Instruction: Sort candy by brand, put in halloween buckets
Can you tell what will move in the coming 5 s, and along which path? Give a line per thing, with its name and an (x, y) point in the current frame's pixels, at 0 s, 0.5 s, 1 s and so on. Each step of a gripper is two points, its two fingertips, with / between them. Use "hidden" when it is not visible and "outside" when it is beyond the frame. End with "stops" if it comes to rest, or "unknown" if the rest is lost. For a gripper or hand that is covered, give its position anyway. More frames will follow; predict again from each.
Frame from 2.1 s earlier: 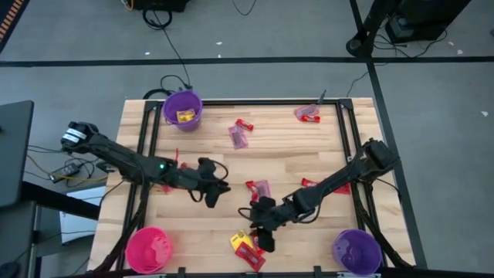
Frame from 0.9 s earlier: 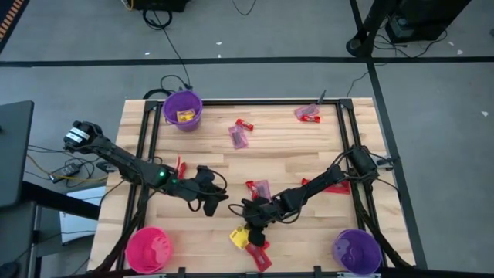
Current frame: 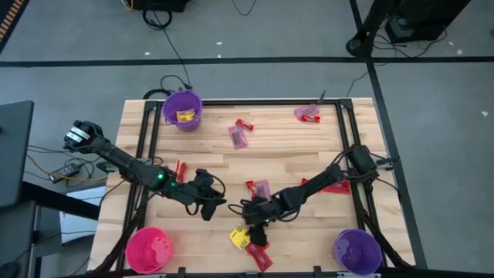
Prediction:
yellow candy packet: (241, 237) (241, 238) (238, 219) (235, 204) (235, 206) (234, 206) (234, 204) (233, 202) (213, 160) (184, 120) (179, 110)
robot's left gripper: (225, 196)/(227, 201) (225, 196)/(227, 201) (226, 199)/(228, 204) (226, 199)/(228, 205) (225, 198)/(227, 203) (226, 202)/(226, 202) (227, 202)/(227, 202) (227, 198)/(227, 198) (207, 160)/(207, 160) (179, 126)/(179, 126) (176, 115)/(176, 115)
robot's right gripper: (246, 236)/(247, 225) (245, 233)/(245, 232) (236, 207)/(236, 207) (237, 196)/(237, 196) (237, 200)/(237, 200) (237, 200)/(237, 200) (237, 202)/(237, 201) (239, 197)/(240, 194) (242, 184)/(246, 178) (237, 164)/(242, 160) (232, 155)/(237, 152)

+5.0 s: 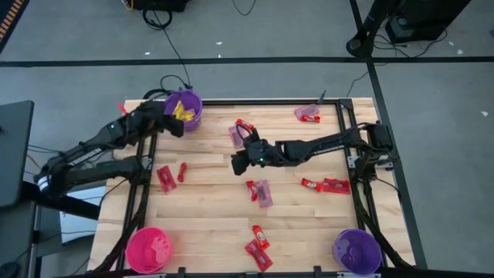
robot's left gripper: (176, 115)/(176, 115) (181, 113)/(183, 114) (183, 109)/(189, 110) (188, 111)/(193, 113) (197, 101)/(201, 103) (199, 93)/(203, 94) (200, 95)/(204, 95) (200, 93)/(205, 94) (203, 95)/(207, 98) (206, 102)/(209, 105) (206, 101)/(209, 105)
robot's right gripper: (232, 155)/(237, 152) (237, 153)/(242, 149) (261, 157)/(266, 153) (295, 167)/(299, 161) (280, 144)/(285, 141) (291, 117)/(297, 115) (286, 107)/(292, 106) (265, 106)/(271, 106) (242, 133)/(247, 131) (243, 145)/(249, 143) (242, 146)/(244, 145)

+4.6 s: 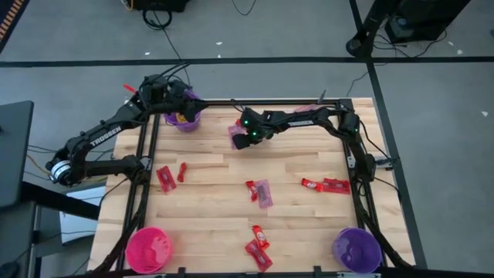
shiny pinkish-red candy packet: (238, 137) (239, 138) hidden hidden (357, 233) hidden (352, 254) stops
robot's left gripper: (206, 102)/(209, 105) (206, 101)/(209, 105) (209, 109)/(212, 113) (214, 112)/(216, 117) (215, 115)/(217, 120) (213, 111)/(217, 114) (214, 118)/(218, 120) (218, 124)/(221, 127) (228, 131)/(230, 134) (239, 120)/(241, 123) (238, 118)/(240, 120)
robot's right gripper: (241, 147)/(246, 145) (242, 146)/(243, 146) (267, 154)/(267, 154) (325, 193)/(325, 193) (365, 234)/(365, 234) (369, 250)/(370, 247) (344, 239)/(346, 231) (291, 173)/(296, 167) (279, 125)/(286, 122) (289, 112)/(295, 109) (288, 111)/(294, 109)

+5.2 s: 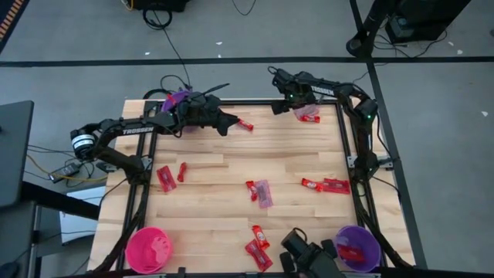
shiny pinkish-red candy packet: (306, 112) (307, 112) (307, 111) (307, 111) (292, 114) (276, 117) (270, 119) (275, 121) (276, 124) hidden hidden
robot's left gripper: (238, 117)/(240, 119) (238, 117)/(240, 120) (238, 120)/(240, 122) (238, 120)/(240, 123) (238, 119)/(240, 121) (238, 119)/(240, 121) (238, 119)/(240, 121) (238, 119)/(240, 121) (243, 126)/(245, 129) (249, 123)/(248, 127) (250, 136)/(250, 139)
robot's right gripper: (287, 111)/(293, 109) (275, 113)/(280, 111) (297, 111)/(301, 107) (294, 120)/(297, 116) (274, 114)/(275, 111) (263, 116)/(270, 109) (267, 124)/(276, 119) (277, 124)/(277, 124) (273, 128)/(273, 128) (275, 138)/(275, 137) (315, 206)/(315, 206)

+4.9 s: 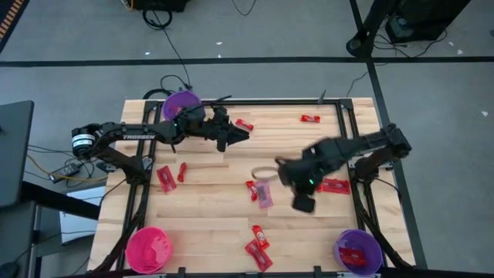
shiny pinkish-red candy packet: (263, 194) (263, 194) (263, 194) (263, 194) (263, 194) (263, 194) (272, 195) (282, 197) (316, 212) hidden hidden
robot's left gripper: (249, 134)/(249, 138) (250, 146)/(252, 149) (252, 150)/(253, 154) (242, 163)/(244, 167) (212, 173)/(215, 177) (192, 178)/(195, 183) (191, 178)/(194, 183) (204, 179)/(207, 184) (230, 180)/(232, 185) (214, 182)/(218, 186) (213, 179)/(217, 182)
robot's right gripper: (302, 195)/(302, 195) (355, 240)/(355, 240) (360, 249)/(361, 242) (325, 229)/(328, 218) (275, 194)/(280, 186) (263, 195)/(269, 189) (262, 198)/(265, 195) (282, 202)/(282, 201) (325, 221)/(325, 220) (364, 248)/(364, 247) (363, 253)/(363, 249)

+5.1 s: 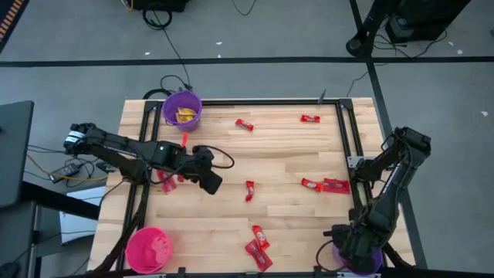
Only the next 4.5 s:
flat red candy packet: (166, 179) (167, 179) (167, 180) (168, 180) (168, 181) (196, 185) (226, 188) (237, 193) (239, 195) (276, 218)
robot's left gripper: (212, 177)/(217, 181) (187, 167)/(196, 171) (170, 175)/(183, 180) (165, 185)/(177, 191) (165, 186)/(175, 191) (191, 192)/(191, 193) (233, 199)/(233, 200) (232, 205)/(232, 206) (234, 203)/(233, 205) (232, 195)/(231, 203)
robot's right gripper: (360, 253)/(360, 246) (334, 235)/(334, 227) (321, 218)/(321, 210) (316, 213)/(317, 206) (312, 212)/(313, 205) (307, 205)/(308, 198) (271, 190)/(271, 187) (247, 188)/(247, 179) (241, 197)/(240, 196) (277, 220)/(277, 219)

